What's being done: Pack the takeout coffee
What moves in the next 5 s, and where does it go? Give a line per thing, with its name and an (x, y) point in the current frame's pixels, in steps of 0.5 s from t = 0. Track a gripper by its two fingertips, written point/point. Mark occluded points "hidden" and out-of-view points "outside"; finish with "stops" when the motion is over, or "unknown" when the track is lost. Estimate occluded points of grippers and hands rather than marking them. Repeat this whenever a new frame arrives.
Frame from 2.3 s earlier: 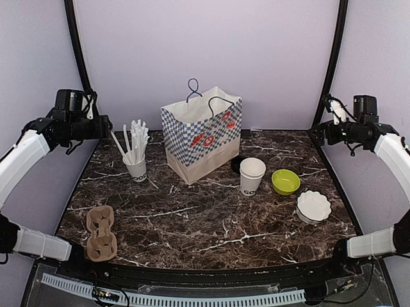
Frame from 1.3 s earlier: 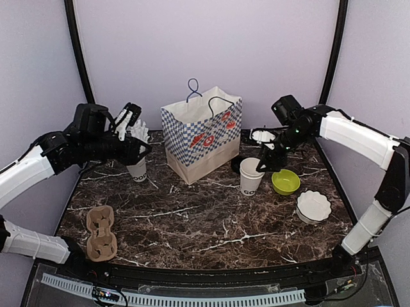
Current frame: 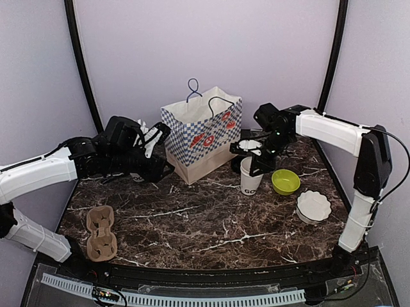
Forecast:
white paper cup (outer): (251, 178) (252, 178) (249, 180) (245, 183) (242, 186) (239, 188) (240, 187) (243, 183) (242, 181) (238, 183) (236, 185)
white paper cup (inner): (252, 174) (253, 174) (251, 175) (248, 177) (245, 179) (242, 181) (243, 180) (248, 170) (263, 159) (286, 151) (301, 146)
robot's left gripper: (162, 161)/(174, 169) (163, 161)/(176, 170) (175, 161)/(194, 179) (205, 182)/(218, 206) (227, 190)/(238, 213) (229, 193)/(241, 211) (233, 196)/(241, 210) (238, 188)/(246, 202) (233, 201)/(239, 215) (229, 201)/(235, 215) (229, 194)/(235, 209)
robot's right gripper: (251, 175)/(252, 170) (252, 174)/(252, 173) (252, 173)/(252, 172) (248, 179)/(248, 179) (248, 178)/(248, 178) (248, 177)/(248, 176) (248, 177)/(248, 177) (253, 164)/(252, 164) (266, 130)/(266, 129) (281, 131)/(281, 131) (300, 147)/(300, 147)

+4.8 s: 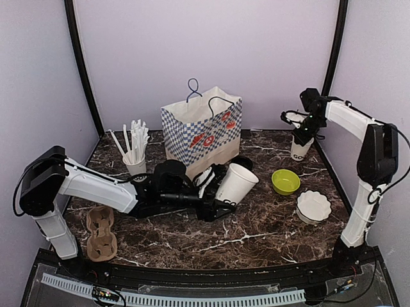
white paper cup (outer): (236, 185) (237, 185) (239, 185) (240, 185) (240, 185) (238, 185) (222, 200) (217, 207) (217, 210) stops
white paper cup (inner): (301, 145) (302, 148) (302, 152) (303, 154) (303, 154) (303, 154) (303, 154) hidden (303, 154) stops
robot's left gripper: (229, 195)/(235, 209) (228, 195)/(234, 210) (230, 195)/(236, 210) (234, 196)/(240, 210) (231, 192)/(239, 209) (182, 156)/(203, 176) (142, 157)/(167, 167) (140, 156)/(165, 164) (144, 159)/(168, 168) (156, 160)/(178, 171) (159, 160)/(180, 171)
robot's right gripper: (296, 142)/(296, 142) (296, 151)/(302, 147) (284, 139)/(286, 130) (260, 186)/(256, 174) (250, 184)/(250, 184) (243, 186)/(243, 186) (226, 203)/(226, 202) (222, 212)/(222, 211) (229, 208)/(225, 198) (251, 165)/(253, 158) (241, 171)/(246, 163)

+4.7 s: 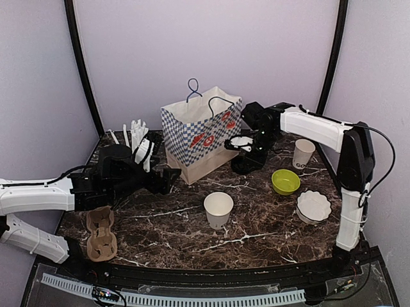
black plastic lid: (242, 164) (242, 164) (242, 164) (241, 165) (242, 165) (252, 145) (252, 142) (249, 146) (250, 143) (251, 140) (250, 136)
black plastic lid: (242, 166) (242, 166) (242, 166) (241, 167) (242, 167) (251, 147) (250, 144) (246, 148) (249, 151) (257, 190) (263, 223)
robot's left gripper: (159, 160)/(180, 171) (158, 160)/(180, 170) (159, 161)/(180, 171) (159, 162)/(180, 172) (160, 162)/(180, 172) (165, 164)/(185, 175) (193, 157)/(212, 168) (220, 149)/(240, 154) (225, 149)/(244, 153) (230, 147)/(249, 150) (221, 152)/(242, 162)
robot's right gripper: (248, 171)/(251, 162) (236, 170)/(242, 162) (236, 173)/(242, 166) (237, 173)/(241, 168) (239, 171)/(240, 170) (247, 153)/(247, 153) (247, 150)/(247, 150) (246, 147)/(246, 147) (247, 146)/(247, 146) (251, 141)/(251, 141) (250, 139)/(250, 139)

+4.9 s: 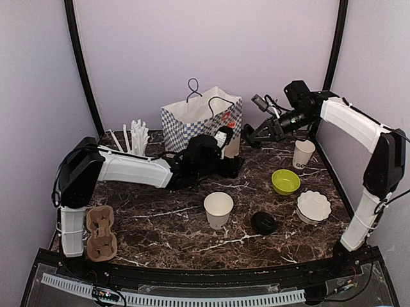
black plastic lid: (251, 136) (246, 138) (240, 139) (238, 139) (226, 139) (203, 145) (193, 159) (190, 170) (203, 190) (216, 197) (217, 198)
black plastic lid: (263, 223) (263, 225) (263, 226) (263, 226) (263, 226) (263, 226) (263, 216) (262, 192) (261, 185) stops
robot's left gripper: (224, 152)/(244, 161) (219, 132)/(237, 153) (231, 135)/(246, 157) (230, 134)/(243, 151) (224, 140)/(237, 154) (192, 139)/(207, 152) (177, 156)/(192, 168) (182, 163)/(195, 176) (199, 183)/(209, 198) (211, 186)/(220, 202) (212, 190)/(220, 205)
robot's right gripper: (251, 139)/(251, 139) (250, 141)/(249, 141) (247, 143)/(247, 143) (246, 145)/(245, 145) (255, 152)/(250, 146) (269, 223)/(269, 220) (265, 237)/(265, 234) (267, 193)/(267, 192) (259, 174)/(262, 168) stops

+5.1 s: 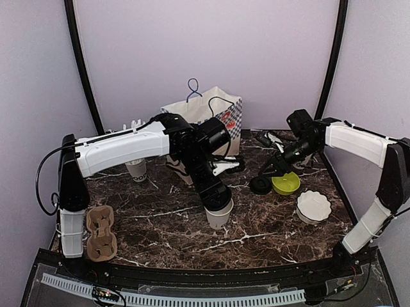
black plastic lid: (217, 198) (219, 200) (220, 202) (220, 202) (220, 202) (220, 202) (219, 202) (218, 203) (218, 204) (216, 203) (218, 207)
robot's left gripper: (212, 189)/(221, 205) (214, 192)/(223, 207) (217, 188)/(229, 209) (198, 177)/(216, 189) (205, 187)/(222, 190) (204, 200)/(218, 201) (205, 203)/(217, 203) (202, 198)/(219, 202) (183, 196)/(198, 197) (188, 194)/(202, 195) (184, 195)/(198, 196)
robot's right gripper: (260, 175)/(262, 170) (259, 176)/(262, 172) (259, 178)/(262, 174) (247, 195)/(249, 195) (241, 204)/(243, 204) (234, 205)/(236, 205) (234, 206)/(236, 207) (236, 200)/(238, 200) (237, 201)/(239, 200) (232, 203)/(234, 202) (231, 188)/(234, 187)

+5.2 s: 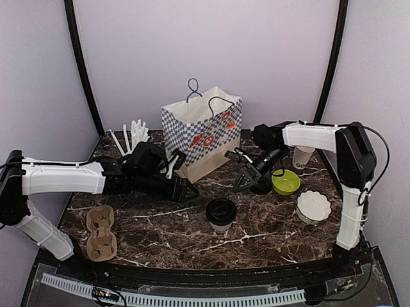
robot's left gripper: (185, 194)/(198, 195) (193, 195)/(206, 195) (203, 205)/(216, 207) (205, 205)/(217, 207) (205, 203)/(217, 206) (205, 203)/(217, 205) (206, 203)/(217, 206) (206, 203)/(217, 205) (205, 185)/(220, 190) (174, 165)/(193, 169) (163, 169)/(183, 173)
robot's right gripper: (234, 191)/(237, 190) (238, 193)/(241, 192) (236, 196)/(239, 195) (233, 202)/(235, 202) (233, 197)/(235, 198) (239, 207)/(240, 201) (233, 214)/(235, 203) (233, 214)/(236, 205) (232, 197)/(232, 182) (227, 207)/(222, 184) (223, 217)/(217, 195)

